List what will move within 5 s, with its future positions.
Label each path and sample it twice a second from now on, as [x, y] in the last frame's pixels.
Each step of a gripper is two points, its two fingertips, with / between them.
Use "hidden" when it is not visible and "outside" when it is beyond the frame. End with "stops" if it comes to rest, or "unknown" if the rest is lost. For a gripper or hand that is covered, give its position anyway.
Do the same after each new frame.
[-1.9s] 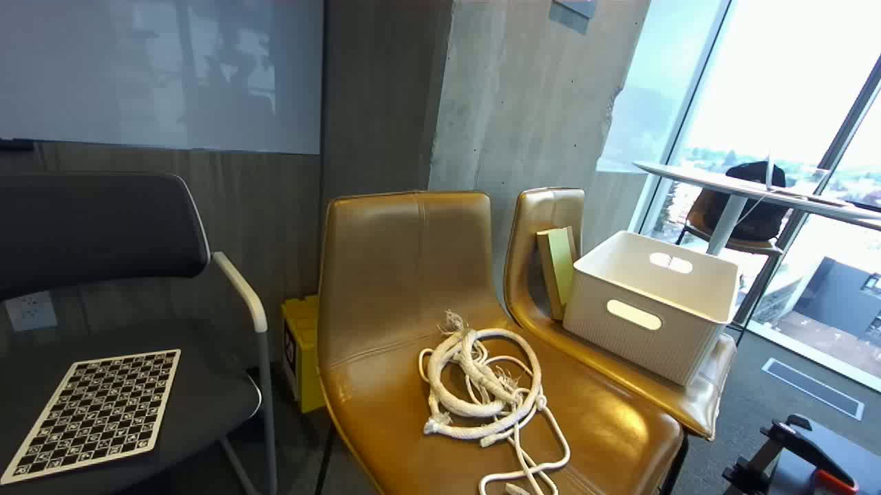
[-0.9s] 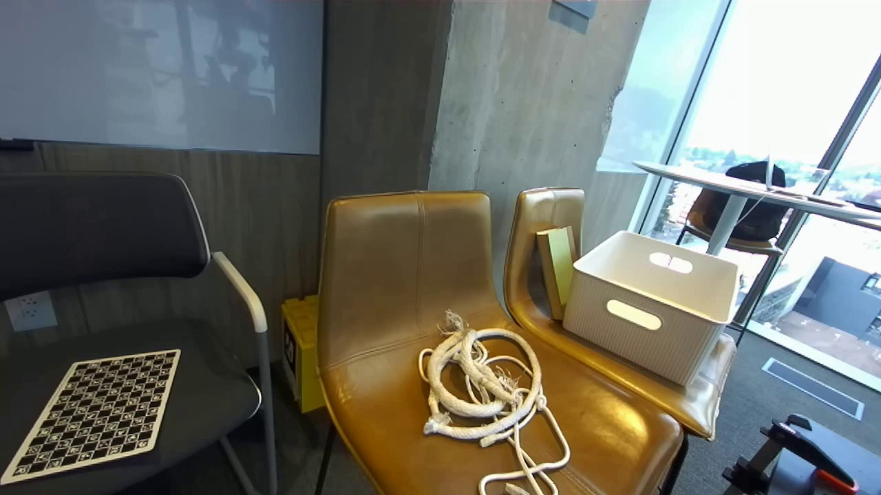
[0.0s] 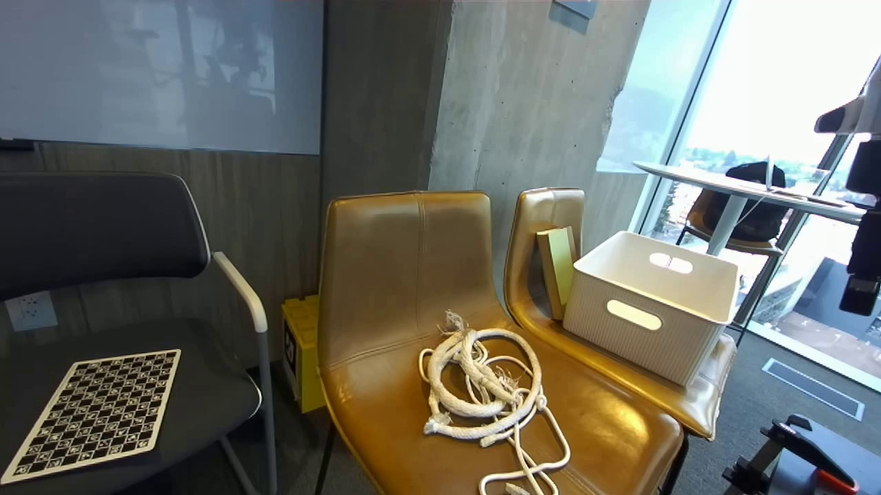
gripper: [863, 289]/[854, 311] [713, 253]/[693, 273] [613, 232]/[582, 238] [591, 276]/[559, 287] [574, 280]/[544, 291] [506, 300]/[475, 312] [485, 326]/[454, 338] [474, 332]/[450, 340] [467, 330]/[462, 332] [476, 341]/[471, 343] [474, 345]/[471, 347]

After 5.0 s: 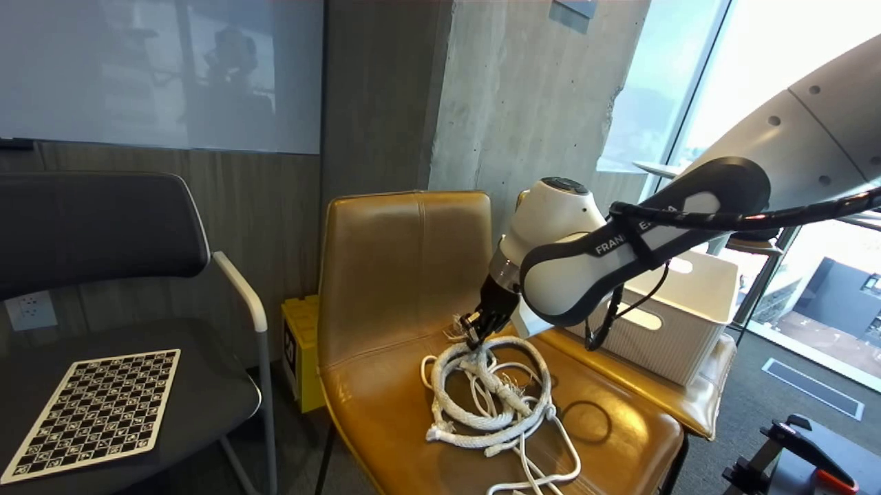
thick white rope: [476, 386] [475, 354] [513, 262] [586, 166] [664, 144] [697, 185] hidden hidden hidden hidden hidden
gripper: [474, 345]/[471, 347] [483, 286]/[480, 287] [543, 174]/[540, 174] [633, 71]/[630, 70] [730, 39]/[726, 38] [756, 100]/[752, 100] [742, 142]/[724, 141] [674, 228]/[644, 233] [649, 274]/[625, 292] [635, 271]/[608, 282] [583, 290]/[550, 299]

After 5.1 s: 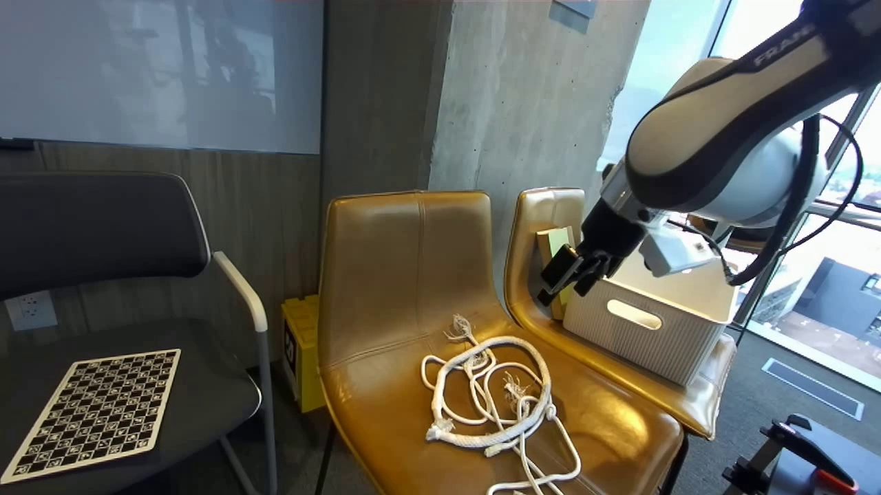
thick white knotted rope: [489, 397] [489, 397] [489, 397] [488, 399] [487, 401] [487, 401] [487, 401] [489, 398] [491, 391] [484, 389] [501, 348]
gripper: [577, 292]/[544, 302] [549, 314]/[517, 327] [535, 326]/[504, 338] [523, 322]/[492, 338] [480, 316]/[447, 337] [499, 300]/[469, 321] [532, 326]/[502, 348] [540, 343]/[518, 360] [537, 344]/[531, 349] [514, 342]/[512, 344] [525, 275]/[522, 278]

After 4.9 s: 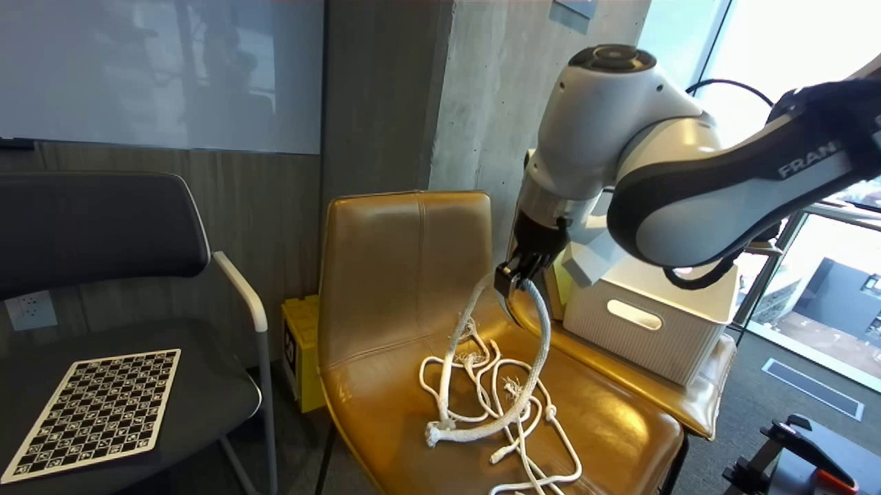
thick white knotted rope: [490, 363] [571, 252] [650, 186] [679, 197] [676, 243] [673, 290] [672, 305] hidden hidden hidden hidden
gripper: [518, 287]/[515, 290] [587, 177]/[584, 179] [682, 107]/[679, 107] [694, 148]/[691, 148] [680, 204]/[674, 203] [669, 239]/[646, 239] [618, 302]/[591, 310] [605, 359]/[582, 381] [592, 399]/[571, 429] [573, 412]/[553, 447] [555, 410]/[542, 438]

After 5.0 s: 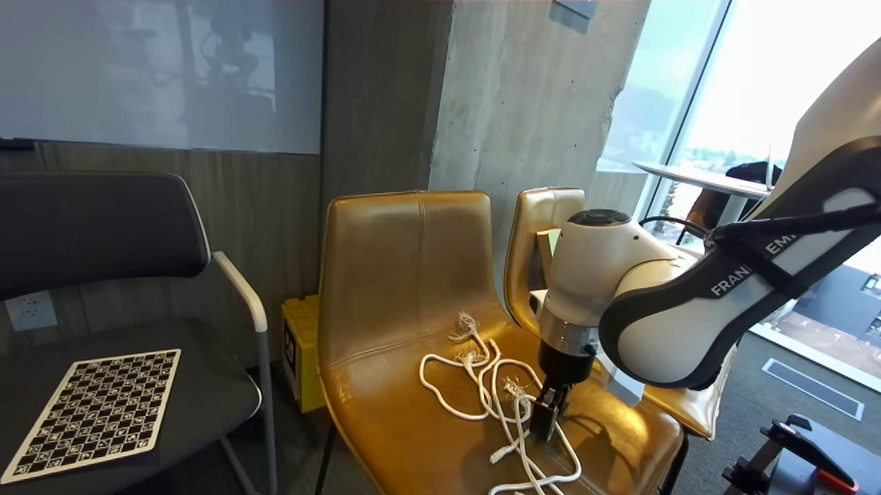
long thin white rope: [531, 443] [529, 439] [529, 433] [536, 396] [549, 279] [630, 214] [695, 201] [703, 190] [707, 189] [698, 209] [659, 224]
gripper: [555, 410]/[542, 438] [543, 414]/[541, 419] [538, 386]/[536, 388] [538, 275]/[536, 276] [598, 150]/[596, 150] [704, 28]/[701, 27] outside outside outside outside [717, 75]/[715, 74]

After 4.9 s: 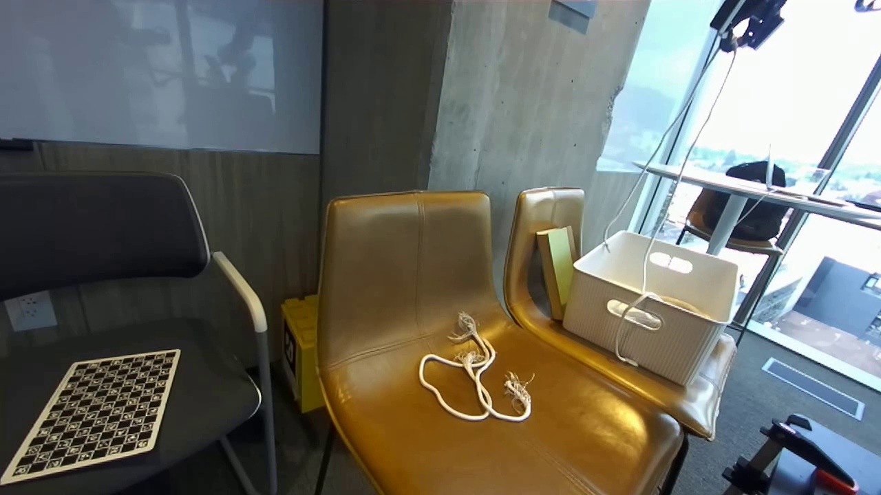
long thin white rope: [657, 217] [663, 245] [642, 294] [633, 313] stops
gripper: [719, 59]/[717, 58] [715, 100]/[713, 99] [691, 152]/[681, 150] [682, 197]/[659, 198] [669, 224]/[654, 237] [661, 243]/[655, 265] [642, 262]/[645, 293] [636, 273]/[641, 308] [634, 284]/[638, 320] [631, 287]/[633, 311] [629, 286]/[630, 303]

